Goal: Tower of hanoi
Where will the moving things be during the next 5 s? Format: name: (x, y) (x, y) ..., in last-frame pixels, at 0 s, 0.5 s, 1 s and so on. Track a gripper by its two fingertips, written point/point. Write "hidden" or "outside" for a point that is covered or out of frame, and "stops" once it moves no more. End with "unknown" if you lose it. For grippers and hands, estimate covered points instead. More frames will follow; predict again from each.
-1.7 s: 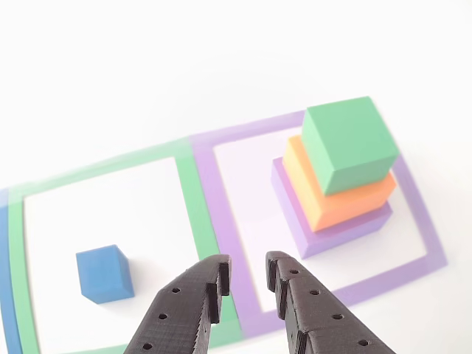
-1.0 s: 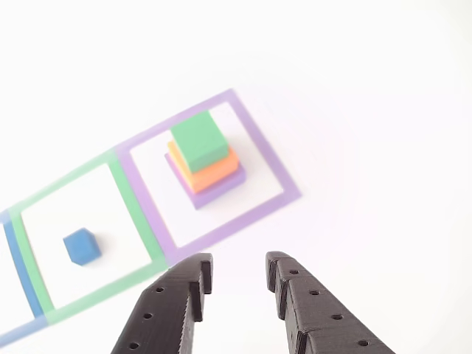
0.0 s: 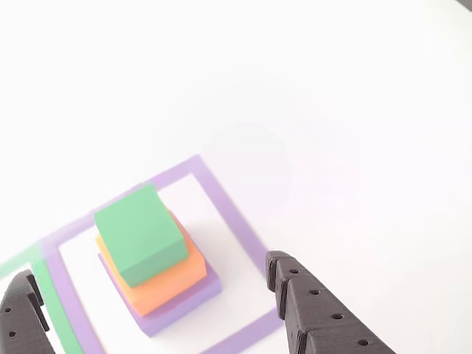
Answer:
green block: (141, 235) (145, 271) (154, 293) (182, 272) (196, 284) (205, 277) (214, 270) (218, 265) stops
orange block: (151, 262) (156, 302) (165, 327) (189, 308) (202, 324) (214, 318) (222, 314) (237, 323) (270, 340) (315, 333) (380, 298)
black robot gripper: (28, 273)/(273, 255) (28, 273)/(273, 255) (28, 273)/(273, 255) (28, 273)/(273, 255) (41, 270)/(273, 255) (93, 262)/(273, 255) (136, 256)/(274, 255) (154, 255)/(276, 255) stops

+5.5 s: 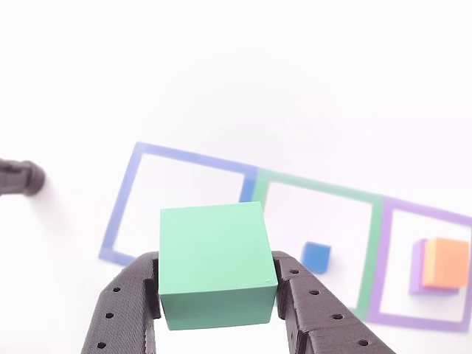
green block: (218, 265) (218, 265) (218, 265) (218, 265) (218, 265) (194, 271) (178, 314) (127, 260) (72, 175) (36, 194) (2, 250)
small blue cube: (316, 257) (385, 298) (454, 338) hidden hidden hidden hidden hidden (242, 179) (196, 181) (169, 261)
orange block: (446, 263) hidden hidden hidden hidden hidden hidden hidden (414, 156) (373, 135) (385, 190)
black robot gripper: (154, 255)/(277, 255) (154, 255)/(277, 255) (154, 255)/(277, 255) (154, 255)/(277, 255) (154, 255)/(277, 255) (108, 259)/(274, 255) (121, 258)/(273, 255) (182, 258)/(273, 255) (218, 258)/(273, 255) (160, 258)/(273, 255) (80, 262)/(273, 255)

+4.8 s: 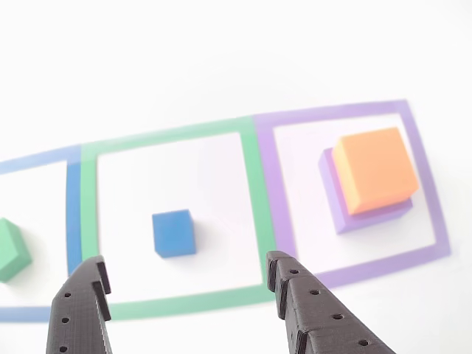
green block: (2, 250) hidden hidden hidden hidden hidden hidden hidden hidden (16, 280) (90, 245)
small blue cube: (174, 234) (161, 302) (192, 276) (195, 270) (191, 274) (219, 282) (230, 275) (229, 268) stops
orange block: (375, 171) (400, 219) (454, 198) (471, 189) (471, 189) hidden hidden hidden hidden (471, 260) hidden
black robot gripper: (99, 260)/(273, 255) (52, 266)/(273, 255) (51, 267)/(273, 255) (54, 266)/(273, 255) (62, 264)/(273, 255) (77, 262)/(273, 255) (113, 258)/(274, 255) (163, 255)/(275, 255) (178, 255)/(275, 255) (183, 256)/(276, 255) (184, 256)/(276, 255)

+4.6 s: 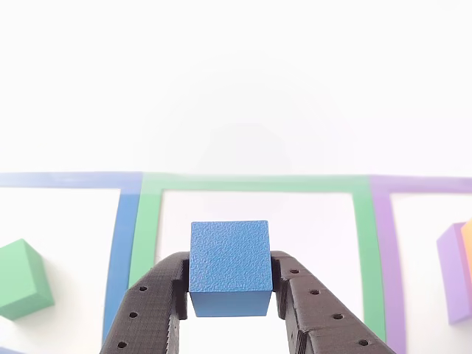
green block: (16, 280) (109, 237) (201, 194) (228, 215) (220, 267) (232, 292) (239, 302) (232, 313) (222, 327) (213, 341) (184, 325)
small blue cube: (230, 268) (230, 268) (230, 268) (230, 268) (230, 268) (230, 268) (230, 268) (227, 275) (219, 294) (211, 313) (181, 306)
black robot gripper: (184, 256)/(276, 255) (184, 256)/(276, 255) (184, 256)/(276, 255) (184, 256)/(276, 255) (184, 256)/(276, 255) (184, 256)/(276, 255) (184, 256)/(276, 255) (172, 256)/(275, 255) (143, 257)/(274, 255) (113, 258)/(273, 255) (103, 259)/(273, 255)

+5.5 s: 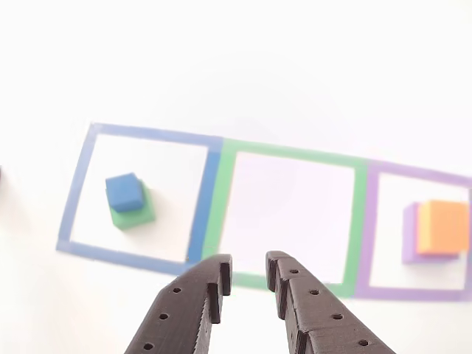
green block: (131, 205) (71, 225) (35, 237) hidden hidden hidden hidden hidden hidden hidden hidden
small blue cube: (125, 192) (61, 215) (24, 229) hidden hidden hidden hidden hidden hidden hidden hidden
orange block: (443, 228) (340, 177) (254, 158) (204, 195) (166, 240) (129, 283) (131, 282) (147, 284) (166, 289) (178, 288) (185, 283)
black robot gripper: (226, 258)/(273, 255) (228, 259)/(273, 255) (185, 258)/(273, 255) (74, 266)/(273, 255) (7, 284)/(273, 255) (1, 296)/(273, 255) (0, 299)/(273, 255) (0, 293)/(273, 255) (0, 286)/(273, 255) (12, 279)/(273, 255) (33, 272)/(273, 255)

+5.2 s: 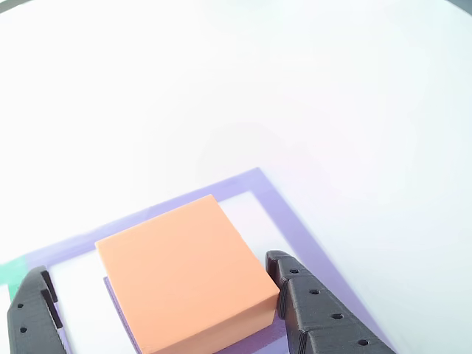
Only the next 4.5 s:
green block: hidden hidden hidden hidden hidden (32, 325) (96, 224) (85, 213) (0, 271) hidden
small blue cube: hidden hidden hidden hidden hidden (19, 318) (88, 215) (75, 204) (0, 262) hidden
orange block: (187, 281) (191, 289) (202, 277) stops
black robot gripper: (41, 269)/(273, 255) (94, 260)/(273, 255) (126, 256)/(274, 255) stops

